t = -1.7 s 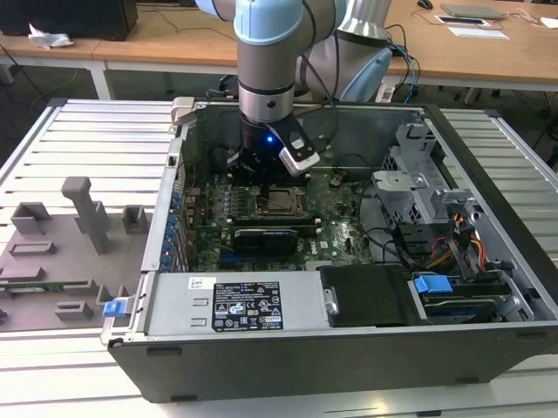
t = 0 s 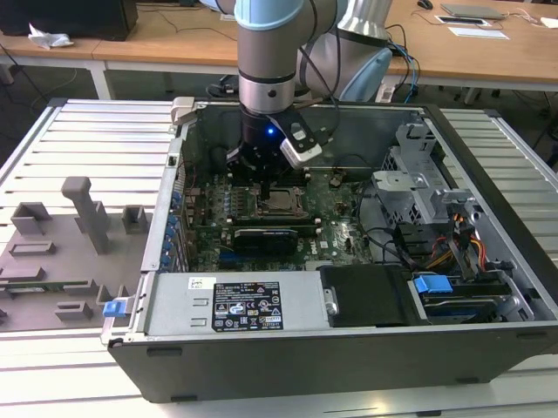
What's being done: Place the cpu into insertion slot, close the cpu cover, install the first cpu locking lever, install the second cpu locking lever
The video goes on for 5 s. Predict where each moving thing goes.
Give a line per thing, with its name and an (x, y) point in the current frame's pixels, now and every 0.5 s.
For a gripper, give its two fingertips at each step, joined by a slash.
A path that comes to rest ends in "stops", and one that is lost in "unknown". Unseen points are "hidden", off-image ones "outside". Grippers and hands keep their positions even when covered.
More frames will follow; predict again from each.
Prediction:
gripper: (265, 197)/(265, 198) (268, 201)/(267, 201) (273, 205)/(273, 205) (277, 205)/(277, 205) (278, 202)/(277, 203) (278, 198)/(278, 198) (279, 191)/(279, 191) (280, 188)/(280, 188) stops

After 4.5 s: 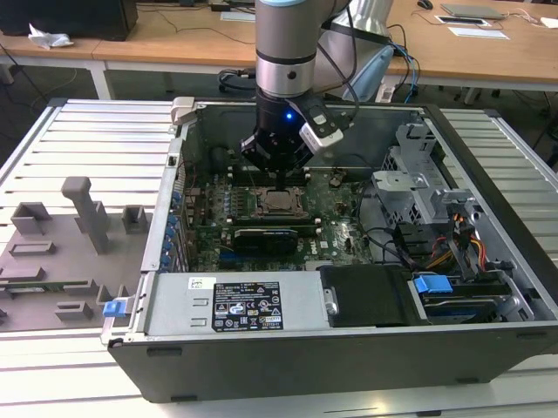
gripper: (280, 188)/(280, 188) (280, 186)/(280, 186) (280, 180)/(280, 180) (270, 179)/(270, 179) (266, 179)/(265, 179) (257, 179)/(257, 179) (252, 179)/(252, 179) (249, 176)/(249, 176) (247, 172)/(246, 173) (243, 170)/(243, 170) (239, 169)/(238, 169)

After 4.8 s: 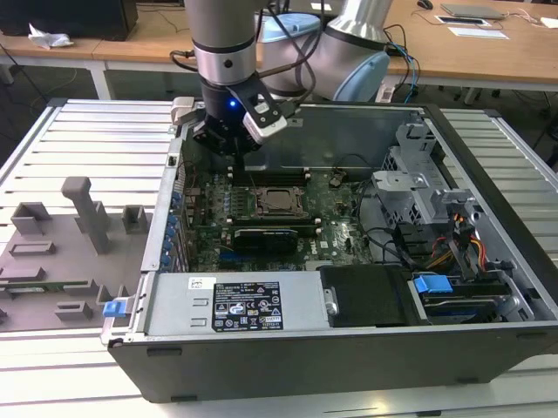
metal cpu locking lever: (252, 179) (252, 179) (252, 179) (253, 178) (255, 176) (267, 178) (275, 179) stops
gripper: (241, 169)/(241, 169) (237, 166)/(237, 166) (238, 162)/(237, 163) (241, 163)/(240, 163) (246, 164)/(246, 164) (253, 165)/(253, 165) (264, 167)/(264, 167) (273, 169)/(273, 169) stops

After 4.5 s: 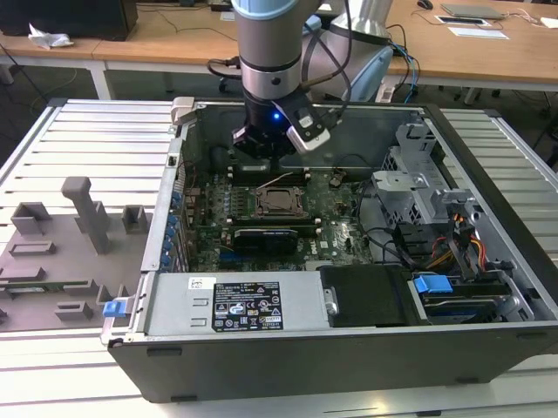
gripper: (275, 170)/(274, 170) (275, 173)/(275, 173) (276, 177)/(275, 177) (281, 178)/(280, 178) stops

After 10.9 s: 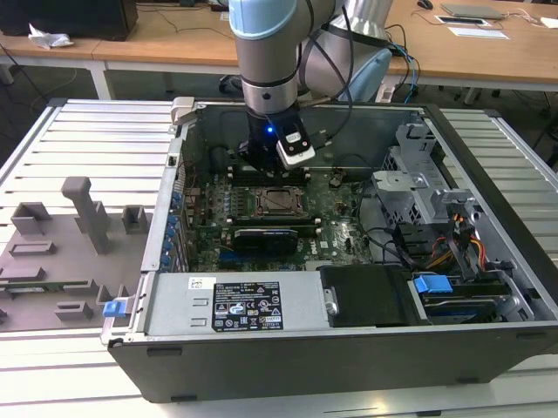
gripper: (280, 185)/(280, 185) (280, 187)/(280, 187) (280, 191)/(279, 191) (279, 195)/(279, 195) (279, 200)/(278, 200) (278, 201)/(278, 201) (278, 200)/(277, 200) (278, 195)/(278, 195) (279, 191)/(278, 191) stops

